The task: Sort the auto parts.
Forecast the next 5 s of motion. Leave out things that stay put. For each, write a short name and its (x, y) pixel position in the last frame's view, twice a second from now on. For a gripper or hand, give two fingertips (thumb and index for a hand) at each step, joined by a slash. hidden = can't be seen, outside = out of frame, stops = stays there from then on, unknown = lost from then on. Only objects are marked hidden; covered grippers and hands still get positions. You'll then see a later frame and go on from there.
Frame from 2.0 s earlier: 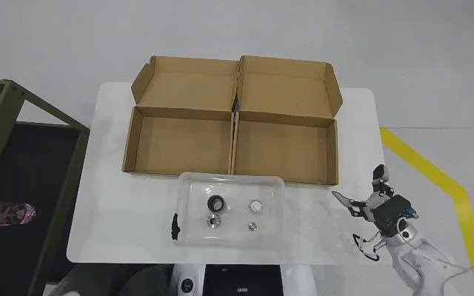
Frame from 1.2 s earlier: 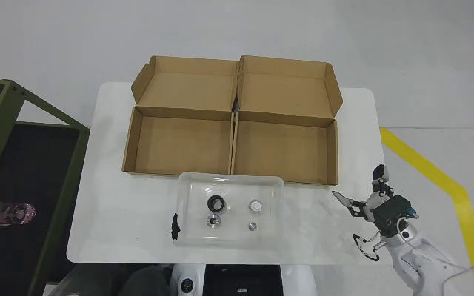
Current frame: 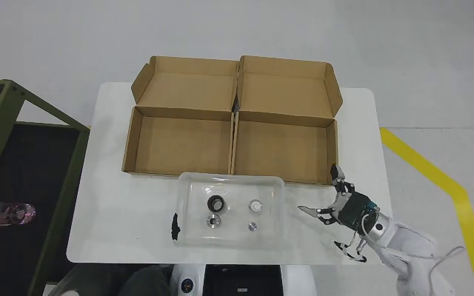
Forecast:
small white bottle: (255, 206) (255, 206) (255, 206) (255, 206) (255, 206) (252, 208) (248, 201) (255, 172) (256, 155) (254, 141) (252, 127)
robot's right gripper: (297, 210)/(328, 166) (267, 228)/(286, 176) (252, 237)/(264, 184) (246, 239)/(255, 187) (245, 221)/(251, 191) (242, 214)/(245, 200) (237, 209)/(240, 192) (242, 180)/(247, 163) (250, 147)/(257, 132) (245, 133)/(252, 120) (241, 129)/(248, 118)

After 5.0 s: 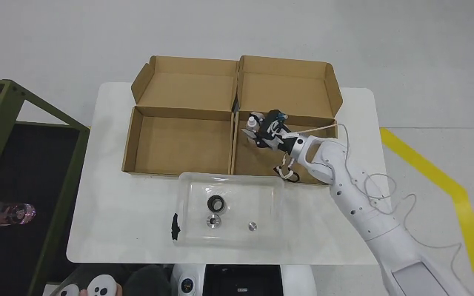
small white bottle: (252, 127) (254, 132) (255, 136) stops
small metal fitting: (253, 226) (253, 226) (253, 226) (253, 226) (253, 226) (253, 226) (253, 226) (253, 226) (253, 226) (252, 226) (243, 218)
robot's right gripper: (241, 129)/(248, 118) (240, 137)/(254, 115) (246, 147)/(267, 104) (248, 177)/(264, 127) (250, 212)/(259, 159) (254, 232)/(257, 180) (252, 245)/(250, 194) (253, 244)/(247, 197) (252, 236)/(247, 210) (248, 230)/(247, 223) (238, 222)/(237, 215)

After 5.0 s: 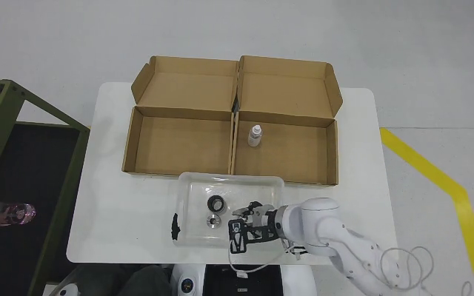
small metal fitting: (243, 218) (240, 202) (242, 190) (248, 175) (255, 160) (263, 147) (272, 142) stops
robot's right gripper: (238, 222)/(237, 215) (233, 202)/(234, 194) (235, 196)/(237, 187) (242, 179)/(244, 170) (249, 162)/(251, 154) (258, 150)/(260, 143) (266, 144)/(268, 138) (269, 145)/(271, 139) (267, 150)/(272, 134) (268, 143)/(276, 123) (250, 172)/(257, 144)

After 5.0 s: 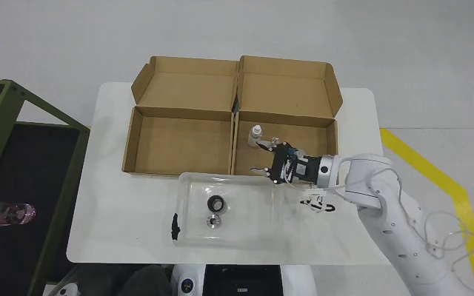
black cylindrical sleeve: (216, 204) (216, 204) (216, 204) (216, 203) (215, 201) (213, 201) (210, 201) (210, 193) (213, 180) (217, 161) (215, 146)
robot's right gripper: (250, 172)/(257, 144) (225, 219)/(230, 175) (216, 227)/(217, 191) (214, 220)/(217, 188) (212, 211)/(215, 186) (210, 212)/(213, 188) (206, 211)/(209, 190) (203, 209)/(206, 186) (210, 191)/(214, 166) (213, 173)/(219, 149) (208, 158)/(214, 135)

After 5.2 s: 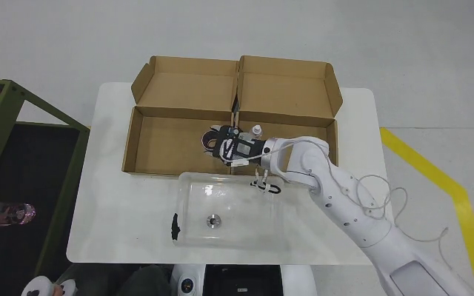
black cylindrical sleeve: (212, 141) (206, 132) (206, 131) (209, 132) stops
human hand: (20, 295)/(58, 286) (27, 276)/(65, 265) (40, 263)/(74, 255) (41, 264)/(75, 256) (28, 273)/(65, 262) (20, 279)/(59, 266) outside outside outside outside outside
robot's right gripper: (205, 153)/(212, 131) (198, 141)/(205, 121) (199, 140)/(206, 122) (202, 139)/(210, 121) (202, 140)/(210, 119) (187, 145)/(194, 121) (192, 182)/(196, 152) (202, 219)/(202, 190) (210, 232)/(209, 205) (212, 235)/(209, 209) (210, 230)/(208, 211)

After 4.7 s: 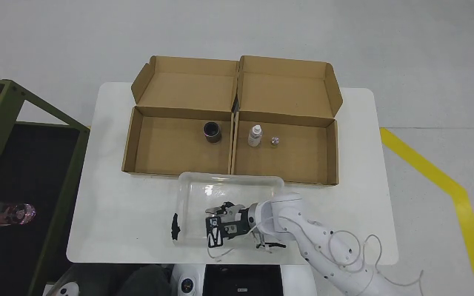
silver metal bushing: (213, 221) (210, 220) (204, 209) (206, 192) (215, 169) (219, 154) (201, 152) (200, 153) stops
human hand: outside outside outside outside outside outside outside outside (17, 283)/(54, 272) (30, 278)/(64, 268) (36, 277)/(69, 267)
robot's right gripper: (211, 233)/(209, 210) (206, 226)/(205, 214) (196, 221)/(196, 207) (201, 201)/(202, 185) (207, 177)/(210, 159) (211, 159)/(215, 143) (194, 159)/(198, 144) (191, 158)/(195, 145) (193, 155)/(196, 143) (198, 158)/(201, 147) (202, 160)/(204, 148)

